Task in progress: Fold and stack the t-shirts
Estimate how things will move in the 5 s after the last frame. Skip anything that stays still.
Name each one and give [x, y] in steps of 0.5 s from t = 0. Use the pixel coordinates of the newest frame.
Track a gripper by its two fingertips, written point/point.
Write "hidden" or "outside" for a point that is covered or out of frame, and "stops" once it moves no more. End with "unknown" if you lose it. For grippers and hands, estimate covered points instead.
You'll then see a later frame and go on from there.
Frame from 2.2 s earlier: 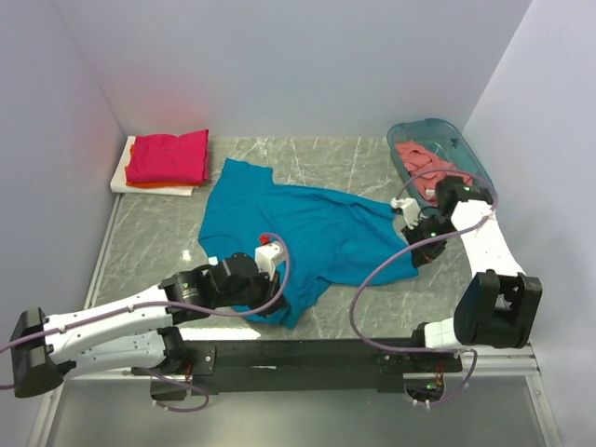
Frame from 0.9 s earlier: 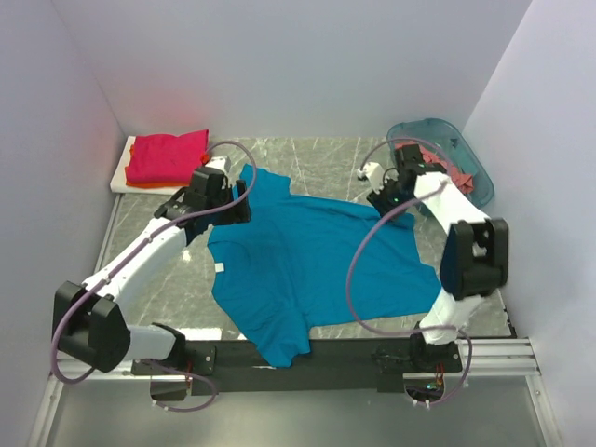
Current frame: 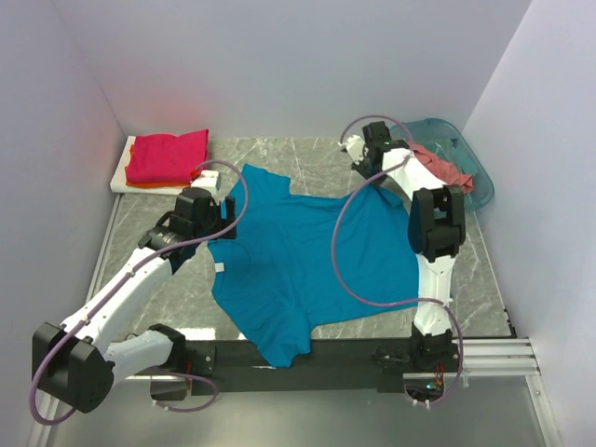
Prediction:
robot's right gripper: [374, 185]/[377, 182] [377, 185]/[386, 174] [389, 191]/[389, 191] [381, 208]/[381, 208] [389, 192]/[394, 186] [391, 199]/[391, 199] [382, 214]/[384, 212] [397, 193]/[400, 189] [393, 211]/[398, 205] [397, 204]/[397, 204] [380, 165]/[389, 154]

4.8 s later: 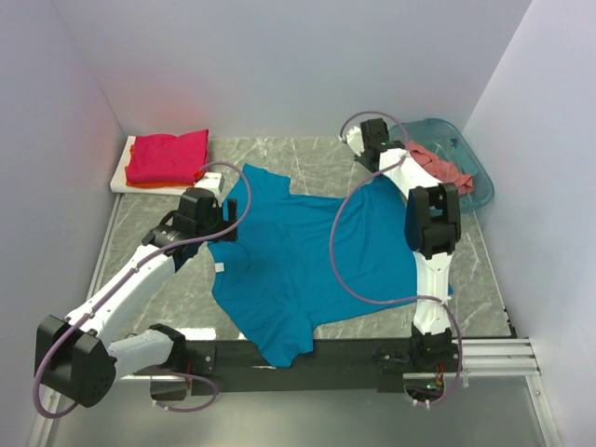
teal t-shirt: [316, 259] [316, 259] [316, 259] [316, 259] [316, 259] [311, 261] [303, 263] [302, 263] [302, 263] [308, 265] [320, 270]
robot's left gripper: [207, 224]/[235, 226] [207, 225]/[236, 226] [202, 246]/[224, 235] [206, 266]/[220, 253] [224, 257]/[227, 255] [207, 267]/[207, 267] [191, 275]/[193, 273] [173, 241]/[193, 226] [172, 231]/[193, 218] [167, 228]/[191, 215] [173, 229]/[196, 216]
robot's right gripper: [383, 171]/[387, 166] [381, 185]/[391, 174] [424, 262]/[436, 254] [426, 275]/[438, 269] [424, 275]/[437, 269] [422, 277]/[435, 270] [411, 265]/[423, 258] [408, 259]/[421, 253] [416, 258]/[427, 253] [423, 266]/[423, 266] [446, 290]/[446, 290]

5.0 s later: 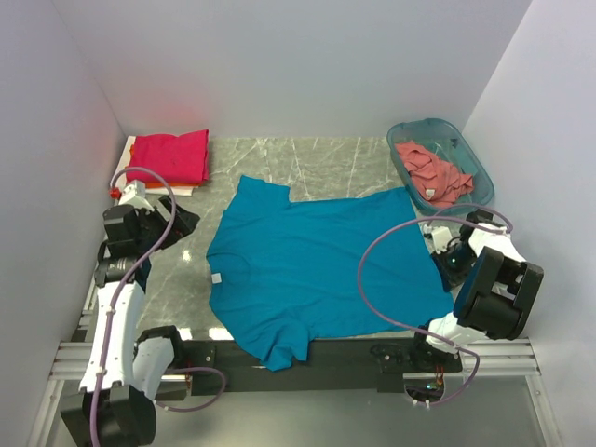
teal t-shirt: [321, 270] [321, 270] [321, 270] [321, 270] [321, 270] [321, 270] [321, 270] [321, 270] [313, 264] stops
robot's left gripper: [175, 229]/[197, 217] [205, 210]/[224, 201] [228, 188]/[240, 185] [234, 179]/[245, 178] [243, 177]/[249, 177] [242, 177]/[247, 177] [243, 177]/[244, 177] [239, 180]/[239, 180] [221, 163]/[221, 163] [211, 172]/[211, 172] [206, 177]/[206, 177]
robot's right gripper: [446, 290]/[446, 290] [423, 243]/[431, 238] [400, 239]/[408, 236] [393, 241]/[400, 238] [394, 240]/[401, 237] [393, 241]/[401, 238] [393, 241]/[400, 238] [394, 241]/[401, 238] [409, 239]/[418, 236] [403, 226]/[412, 222] [379, 177]/[388, 173]

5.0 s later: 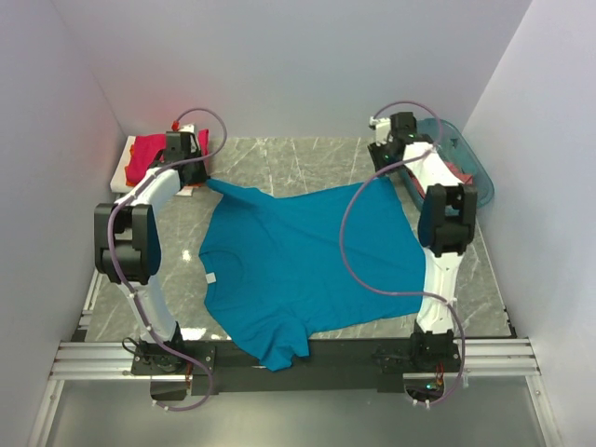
teal t-shirt: [312, 263] [310, 263] [309, 263] [309, 263] [309, 263] [309, 263] [309, 263] [309, 263] [310, 261] [310, 255] [304, 242]
robot's left gripper: [205, 177]/[205, 177] [195, 176]/[195, 176] [195, 175]/[195, 175] [196, 175]/[196, 175] [197, 176]/[197, 176] [197, 176]/[197, 176] [197, 176]/[197, 176] [198, 175]/[198, 175] [198, 174]/[198, 174] [197, 172]/[197, 172] [196, 146]/[196, 146]
robot's right gripper: [377, 175]/[387, 172] [375, 172]/[385, 168] [372, 175]/[381, 171] [372, 175]/[380, 171] [369, 178]/[376, 174] [368, 181]/[375, 176] [366, 189]/[373, 185] [370, 191]/[370, 191] [372, 176]/[372, 176] [377, 150]/[377, 150] [383, 141]/[383, 141]

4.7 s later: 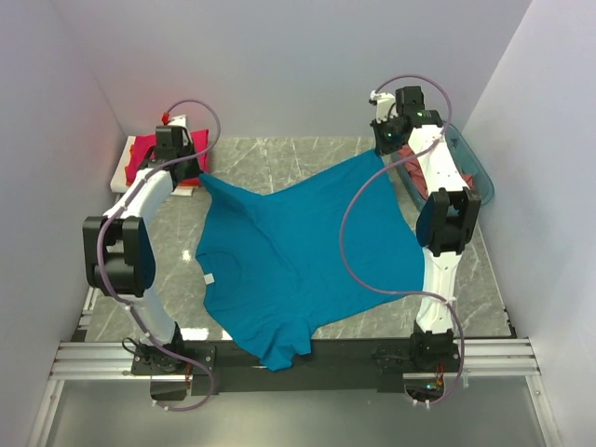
teal t-shirt: [309, 253] [301, 236] [291, 154] [288, 183] [287, 246] [286, 280] [288, 266] [289, 259] stops
robot's left gripper: [198, 169]/[198, 169] [191, 135]/[191, 135] [140, 65]/[140, 65] [7, 59]/[7, 59] [136, 81]/[136, 81] [213, 155]/[213, 155] [221, 140]/[221, 140] [221, 152]/[221, 152] [218, 151]/[218, 151] [214, 154]/[214, 154] [211, 161]/[211, 161]
robot's right gripper: [377, 153]/[377, 153] [389, 133]/[389, 133] [451, 71]/[451, 71] [592, 98]/[592, 98] [460, 116]/[460, 116] [384, 180]/[384, 180] [379, 166]/[379, 166] [381, 172]/[381, 172] [380, 182]/[380, 182] [387, 181]/[387, 181] [389, 182]/[389, 182]

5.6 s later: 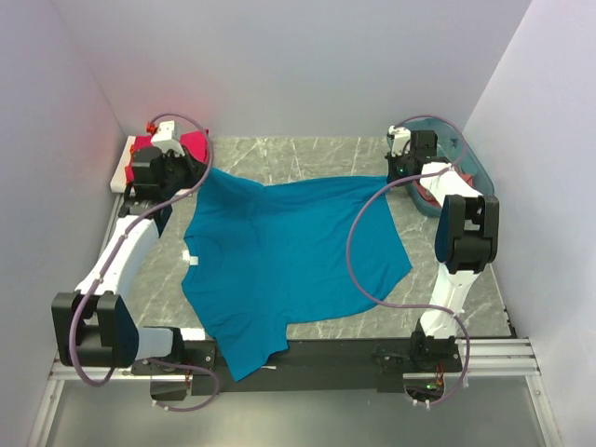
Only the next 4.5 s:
teal t-shirt: [287, 261] [287, 263] [287, 265] [287, 268] [287, 272] stops
robot's left gripper: [206, 165]/[206, 165] [206, 176]/[206, 176] [206, 191]/[206, 191] [206, 194]/[206, 194] [208, 203]/[208, 203] [210, 209]/[210, 209] [212, 216]/[212, 216] [214, 227]/[214, 227] [215, 233]/[239, 231] [231, 238]/[246, 235]
robot's right gripper: [388, 181]/[388, 181] [389, 188]/[389, 188] [391, 189]/[391, 189] [391, 196]/[391, 196] [394, 204]/[394, 204] [405, 224]/[420, 216] [395, 229]/[408, 220] [391, 233]/[404, 224] [389, 234]/[402, 226] [385, 239]/[398, 230]

